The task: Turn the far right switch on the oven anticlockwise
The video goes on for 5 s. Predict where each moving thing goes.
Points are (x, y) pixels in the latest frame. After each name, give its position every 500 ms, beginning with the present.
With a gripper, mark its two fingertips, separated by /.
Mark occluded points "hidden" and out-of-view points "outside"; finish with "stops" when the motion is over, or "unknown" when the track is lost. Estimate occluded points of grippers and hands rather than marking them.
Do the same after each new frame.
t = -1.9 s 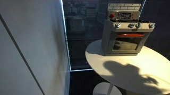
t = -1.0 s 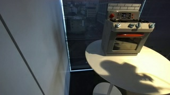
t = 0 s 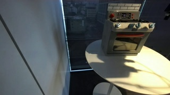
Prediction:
black robot gripper: (166, 19)/(169, 22) (158, 20)/(169, 23) (157, 20)/(169, 23) (155, 21)/(168, 23) (152, 21)/(165, 24) (149, 21)/(161, 25) (147, 21)/(158, 25) (146, 20)/(156, 25) (146, 20)/(156, 25) stops

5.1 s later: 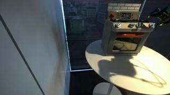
black robot gripper: (145, 21)/(155, 26) (145, 21)/(154, 27) (147, 21)/(153, 26) (147, 22)/(153, 26) (149, 23)/(153, 26) (150, 24)/(152, 26) (151, 24)/(152, 26) stops

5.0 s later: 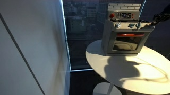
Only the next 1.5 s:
black robot gripper: (151, 25)/(153, 26) (157, 23)/(159, 25) (162, 21)/(165, 25) (166, 20)/(169, 24)

